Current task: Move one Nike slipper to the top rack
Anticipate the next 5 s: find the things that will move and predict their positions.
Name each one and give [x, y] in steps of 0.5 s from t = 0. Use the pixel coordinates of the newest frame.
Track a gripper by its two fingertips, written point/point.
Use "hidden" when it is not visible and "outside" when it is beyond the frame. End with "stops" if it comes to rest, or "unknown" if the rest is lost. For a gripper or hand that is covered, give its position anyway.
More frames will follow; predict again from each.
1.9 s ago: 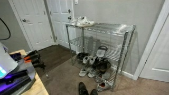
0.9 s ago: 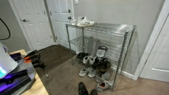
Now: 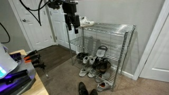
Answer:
gripper: [76, 33]/[70, 31] [80, 37]/[74, 34] [80, 37]/[74, 33] [80, 41]/[76, 36] [86, 53]/[83, 47] [96, 56]/[93, 49] [97, 58]/[94, 51] [96, 57]/[94, 50] [96, 58]/[95, 51] [98, 59]/[98, 52] [98, 59]/[98, 55]

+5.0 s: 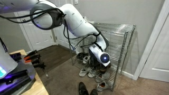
gray slipper with black strap: hidden hidden hidden hidden hidden [105, 51] [104, 50] [100, 38] [97, 26] [94, 15] [92, 8]
gripper: [98, 59]/[98, 55] [99, 56]/[99, 54] [99, 54]/[98, 52] [99, 53]/[99, 52] [103, 54]/[103, 53] [102, 54]/[102, 53] [99, 51]/[98, 50] [93, 42]/[93, 41] [87, 30]/[87, 29] [85, 18]/[84, 16] [84, 11]/[83, 10]

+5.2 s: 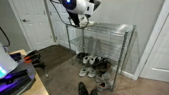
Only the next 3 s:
gray slipper with black strap: [92, 5] [100, 10] [108, 17] [112, 21] [114, 25] stops
gripper: [87, 12]/[86, 11] [96, 15]/[96, 14] [104, 21]/[103, 20] [107, 25]/[107, 22] [107, 28]/[106, 22] [106, 29]/[103, 21] [97, 33]/[94, 25]

